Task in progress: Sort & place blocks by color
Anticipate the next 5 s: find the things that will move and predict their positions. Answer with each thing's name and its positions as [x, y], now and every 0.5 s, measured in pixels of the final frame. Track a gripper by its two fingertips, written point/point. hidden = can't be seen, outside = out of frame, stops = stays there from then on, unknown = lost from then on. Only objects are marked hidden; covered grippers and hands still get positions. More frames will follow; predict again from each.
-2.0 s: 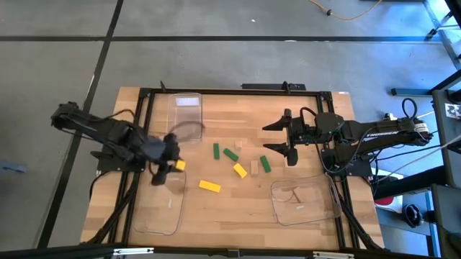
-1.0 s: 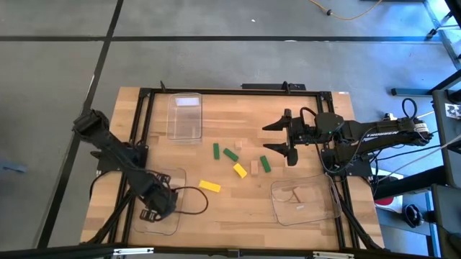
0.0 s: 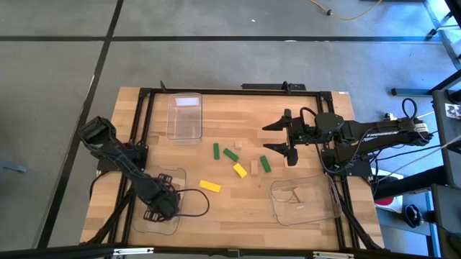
plain wooden rectangular block: [254, 168] [254, 168] [254, 168] [254, 168] [254, 168] [254, 168] hidden hidden hidden hidden [251, 152]
robot's left gripper: [163, 195]/[160, 205] [167, 191]/[164, 203] [195, 137]/[196, 149] [206, 130]/[205, 140] [208, 131]/[208, 141] [207, 128]/[208, 139] [206, 124]/[208, 135] [204, 119]/[207, 131] [203, 118]/[206, 130] [205, 122]/[207, 133] [208, 129]/[208, 138]
robot's right gripper: [263, 145]/[262, 129] [263, 145]/[262, 129] [263, 145]/[262, 129] [263, 145]/[262, 129] [263, 143]/[263, 130] [261, 159]/[270, 153] [247, 168]/[259, 165] [248, 170]/[260, 169] [254, 172]/[259, 170] [257, 165]/[260, 161] [250, 158]/[250, 153]

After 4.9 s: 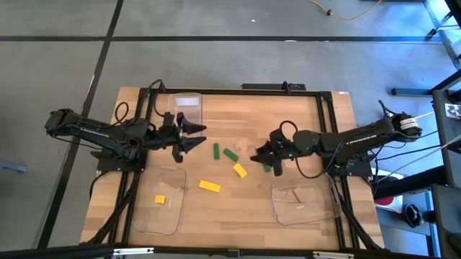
plain wooden rectangular block: [251, 152] [249, 151] [241, 150] [240, 150] [240, 150] [252, 158] [281, 177] [299, 188] hidden hidden hidden
robot's left gripper: [207, 128]/[207, 138] [213, 136]/[214, 145] [239, 144]/[240, 155] [240, 146]/[241, 154] [241, 146]/[241, 151] [238, 142]/[238, 154] [210, 118]/[213, 131] stops
robot's right gripper: [250, 158]/[250, 154] [249, 157]/[249, 152] [238, 158]/[238, 152] [238, 159]/[238, 153] [238, 159]/[238, 153] [241, 161]/[240, 156] [280, 177]/[280, 172] [303, 212]/[305, 207] [290, 207]/[295, 204] [290, 205]/[295, 203] [288, 208]/[301, 201]

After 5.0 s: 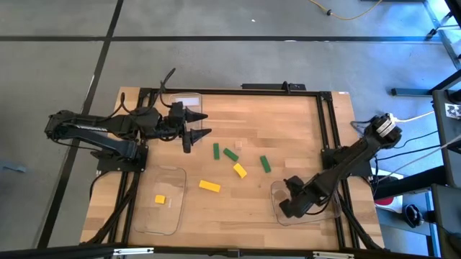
plain wooden cube: [238, 145] [238, 145] [238, 145] [238, 145] [238, 145] [238, 145] hidden hidden hidden hidden [263, 148]
robot's right gripper: [288, 208]/[301, 201] [282, 188]/[288, 178] [262, 157]/[265, 144] [259, 147]/[259, 132] [259, 145]/[259, 130] [249, 142]/[254, 129] [237, 146]/[247, 142] [233, 146]/[244, 143] [237, 147]/[245, 145] [247, 149]/[251, 145] [260, 159]/[263, 156]

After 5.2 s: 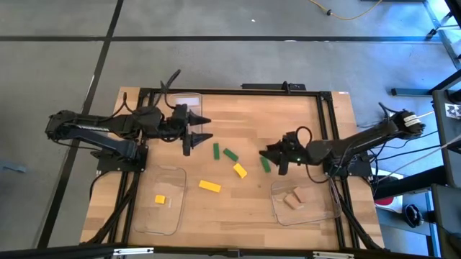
plain wooden cube: [263, 148] [260, 148] hidden hidden hidden hidden [311, 211] stops
robot's left gripper: [211, 121]/[213, 135] [210, 118]/[213, 131] [210, 117]/[213, 130] [210, 117]/[213, 131] [210, 117]/[213, 131] [210, 117]/[213, 131] [208, 123]/[209, 135] [205, 120]/[205, 132] [204, 118]/[205, 130] stops
robot's right gripper: [259, 152]/[260, 148] [257, 153]/[258, 148] [298, 213]/[300, 207] [309, 211]/[315, 207] [308, 212]/[313, 208] [307, 215]/[316, 207] [280, 188]/[282, 179] [265, 155]/[267, 144] [248, 167]/[254, 156] [237, 175]/[244, 164] [239, 177]/[246, 166]

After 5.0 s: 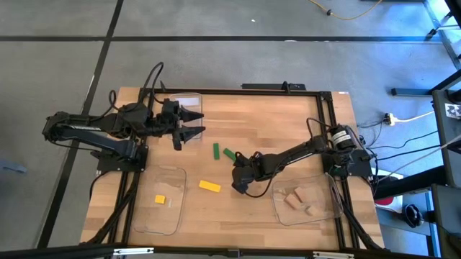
yellow rectangular block: hidden hidden hidden [250, 150] [238, 161] [235, 162] [232, 164] [223, 161] [202, 147] [196, 143] [195, 150]
robot's left gripper: [204, 116]/[205, 127] [203, 113]/[205, 125] [203, 114]/[206, 126] [215, 128]/[216, 141] [232, 151]/[231, 164] [232, 159]/[230, 172] [231, 161]/[231, 168] [221, 157]/[221, 162] [198, 142]/[199, 147] [196, 140]/[195, 145] [196, 144]/[195, 149]
robot's right gripper: [239, 177]/[246, 166] [242, 177]/[247, 170] [259, 173]/[262, 168] [248, 158]/[250, 153] [238, 168]/[239, 162] [234, 172]/[235, 165] [233, 171]/[234, 165] [243, 175]/[244, 162] [264, 177]/[268, 163] [258, 158]/[256, 144] [258, 158]/[256, 144]

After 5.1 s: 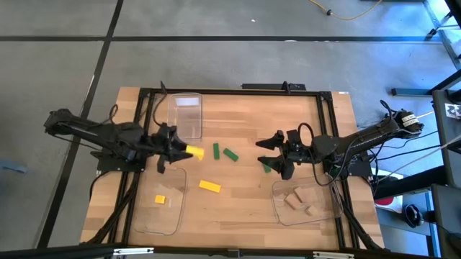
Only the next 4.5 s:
yellow rectangular block: [194, 152] [164, 181] hidden hidden hidden hidden [173, 191] stops
robot's left gripper: [194, 150]/[193, 155] [161, 181]/[160, 187] [174, 184]/[173, 190] [174, 186]/[173, 191] [175, 184]/[173, 193] [172, 185]/[170, 194] [189, 169]/[188, 179] [211, 166]/[210, 175] [215, 181]/[212, 192] [213, 182]/[210, 194]
robot's right gripper: [258, 158]/[256, 144] [257, 160]/[256, 146] [256, 160]/[255, 147] [256, 160]/[255, 147] [256, 160]/[255, 147] [256, 160]/[255, 147] [256, 160]/[255, 147] [259, 159]/[258, 144] [266, 155]/[264, 139] [266, 156]/[264, 139]

